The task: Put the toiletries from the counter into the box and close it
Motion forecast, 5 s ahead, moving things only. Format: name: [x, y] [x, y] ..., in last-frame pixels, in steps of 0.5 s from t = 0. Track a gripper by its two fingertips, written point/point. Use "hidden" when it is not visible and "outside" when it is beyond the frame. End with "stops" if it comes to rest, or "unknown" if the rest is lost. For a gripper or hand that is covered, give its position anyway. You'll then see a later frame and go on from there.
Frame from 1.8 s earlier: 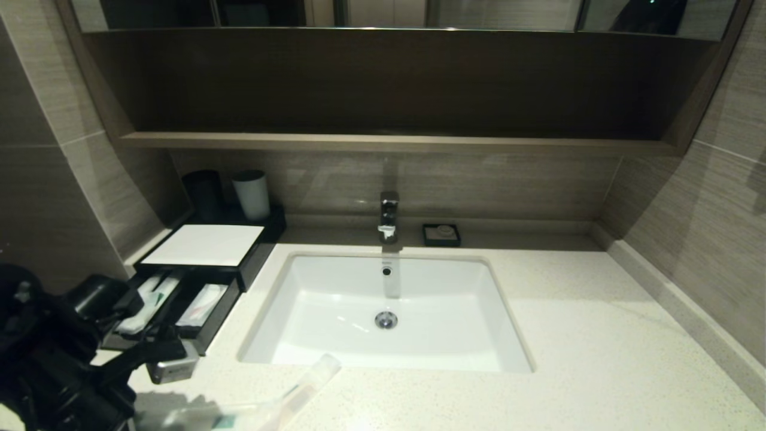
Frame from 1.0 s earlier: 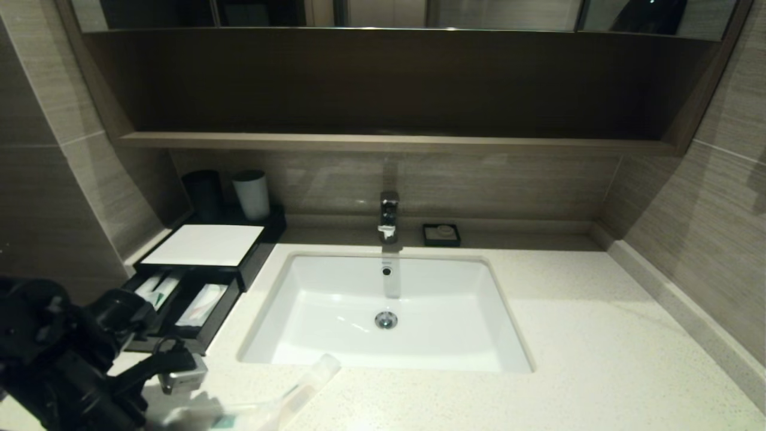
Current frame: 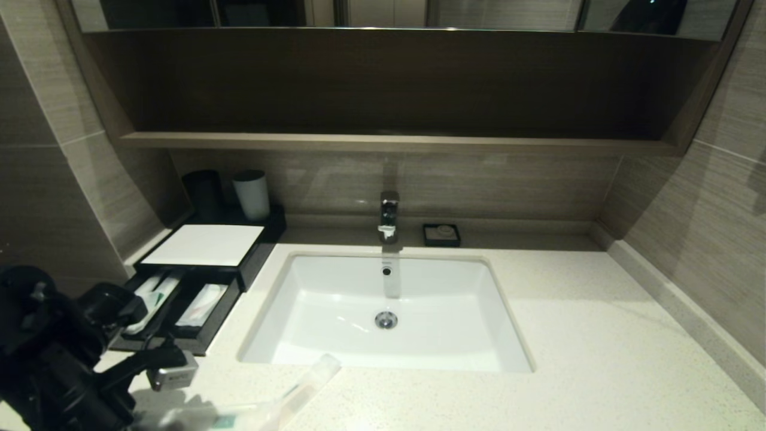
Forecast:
wrapped toothbrush packet with green label: [194, 423] [194, 423] [194, 423] [194, 423] [194, 423] [194, 423] [194, 423] [194, 423] [194, 423] [201, 421] [214, 419]
robot's left gripper: outside outside outside outside outside [130, 401]/outside [129, 404]/outside [135, 403]/outside [140, 403]/outside [144, 416]/outside outside

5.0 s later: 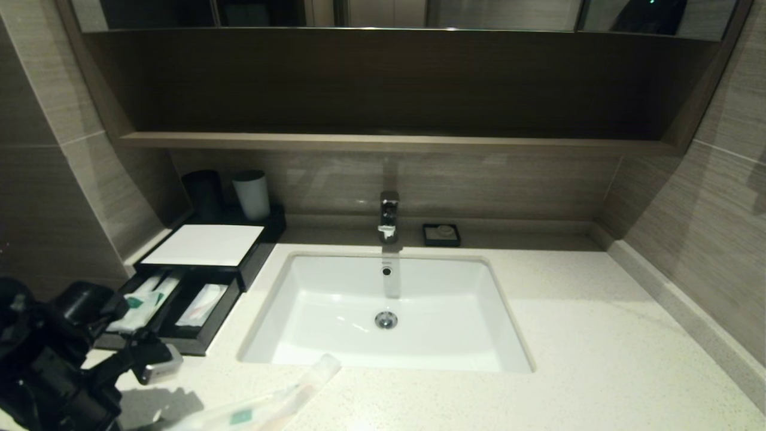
wrapped toothbrush packet with green label: [214, 419] [237, 405] [233, 399] [230, 394] [209, 411] [213, 419] stops
robot's left gripper: outside [180, 394]/[180, 395] [181, 365]/[182, 366] [190, 351]/[191, 352] [152, 392]/[153, 393] [155, 399]/[166, 407] [141, 388]/[171, 413] [155, 377]/outside [132, 375]/outside [141, 366]/outside [182, 366]/outside

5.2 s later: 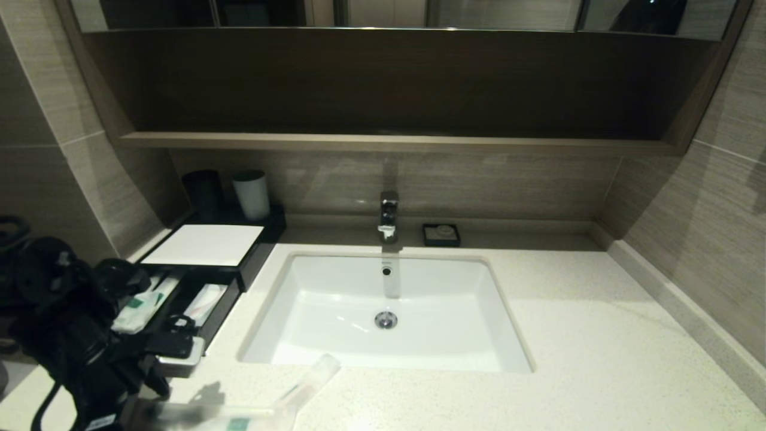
wrapped toothbrush packet with green label: [213, 418] [213, 418] [213, 418] [213, 418] [217, 383] [221, 347] [218, 312] [118, 324] [72, 337] [83, 336] [109, 332]
robot's left gripper: [189, 373]/outside [187, 360]/[167, 429] [187, 356]/[169, 423] [185, 364]/[172, 412] [174, 393]/[174, 395] [168, 377]/[167, 379] [164, 337]/[165, 338] [51, 367]/[53, 367] outside [22, 394]/[25, 393] [66, 378]/[68, 378]

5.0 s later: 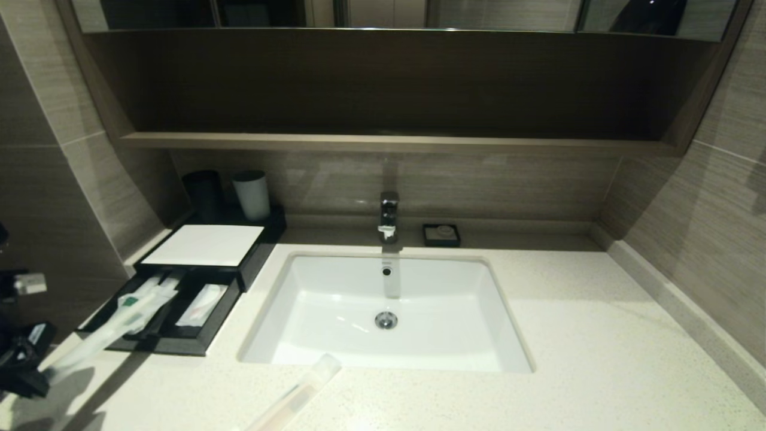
wrapped toothbrush packet with green label: [109, 332] [115, 323] [126, 316] [138, 309] [147, 305] [155, 300] [164, 302] stops
robot's left gripper: [66, 378]/[68, 378] [87, 366]/[89, 365] [99, 361]/[101, 360] [122, 339]/[124, 338] [134, 327]/[136, 327] [160, 312]/[162, 311] [164, 312]/[180, 305] [142, 311]/[184, 294] [112, 335]/[123, 334] [130, 424]/[131, 426] [197, 414]/[198, 416]

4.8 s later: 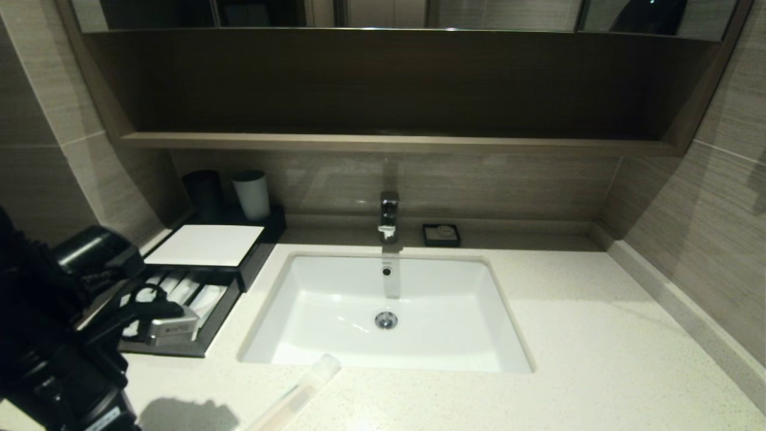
robot's left gripper: [167, 425]/[167, 427] [236, 395]/[237, 397] [244, 405]/[245, 406] [263, 385]/[266, 392] [286, 337]/[308, 363] [302, 361]/[336, 397] [287, 364]/[335, 404] [213, 414]/outside outside outside [241, 382]/outside

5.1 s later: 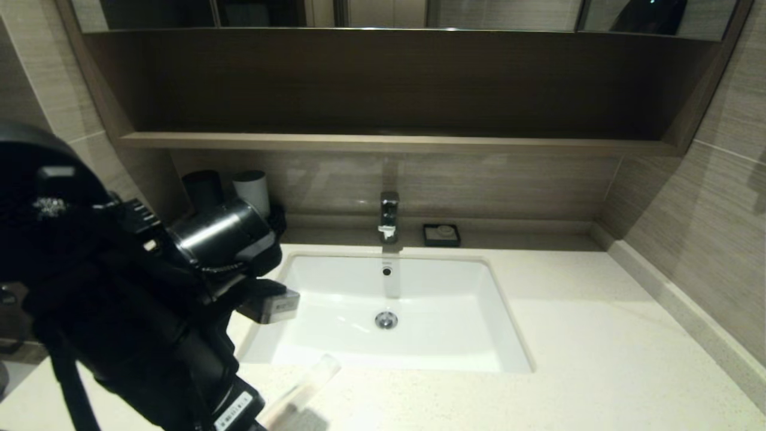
robot's left gripper: [237, 390]/outside outside outside [242, 387]/outside [262, 371]/[315, 409] [281, 372]/[316, 396] [318, 386]/[319, 387] [312, 359]/[322, 363] [284, 366]/[323, 381] [302, 364]/[349, 384] [293, 375]/[345, 399]

